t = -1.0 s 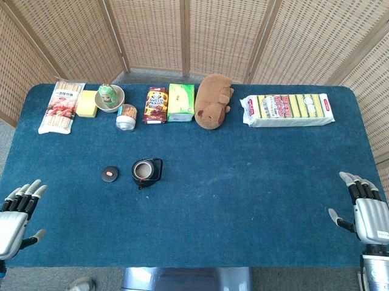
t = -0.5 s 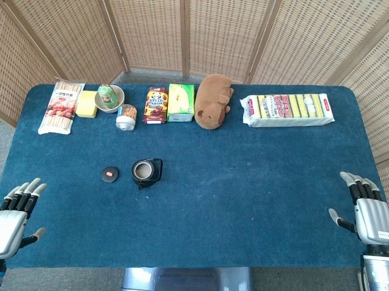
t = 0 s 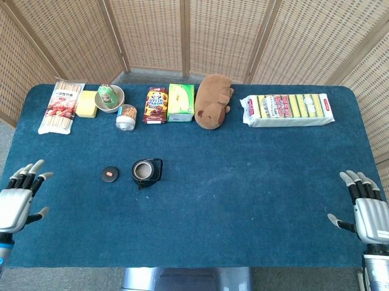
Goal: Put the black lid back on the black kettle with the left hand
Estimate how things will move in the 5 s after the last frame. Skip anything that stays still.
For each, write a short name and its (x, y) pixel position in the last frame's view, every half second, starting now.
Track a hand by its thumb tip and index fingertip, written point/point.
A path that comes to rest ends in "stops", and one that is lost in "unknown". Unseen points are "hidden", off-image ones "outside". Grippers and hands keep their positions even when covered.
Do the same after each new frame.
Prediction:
black kettle lid: (109, 174) (109, 174) (109, 174) (109, 174) (109, 174) (109, 174) (109, 174) (108, 172) (118, 169) (136, 167) (142, 168)
left robot hand: (47, 209)/(52, 174) (67, 189)/(77, 162) (86, 186)/(95, 162) (97, 187)/(107, 163) (101, 185)/(111, 161) (105, 185)/(116, 162) (104, 184)/(115, 165) (102, 183)/(114, 163) (111, 181)/(125, 160) (129, 179)/(145, 158) (135, 180)/(151, 159)
right robot hand: (329, 215)/(340, 173) (329, 215)/(342, 173) (332, 213)/(347, 171) (334, 211)/(351, 170) stops

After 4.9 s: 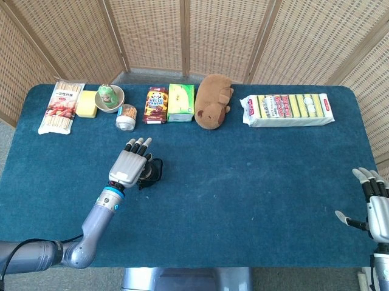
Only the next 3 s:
left robot hand: (134, 179)/(150, 159) (137, 180)/(153, 160) (136, 180)/(151, 159) (133, 181)/(149, 155) (121, 180)/(137, 144) (81, 179)/(91, 136) (44, 202)/(41, 157)

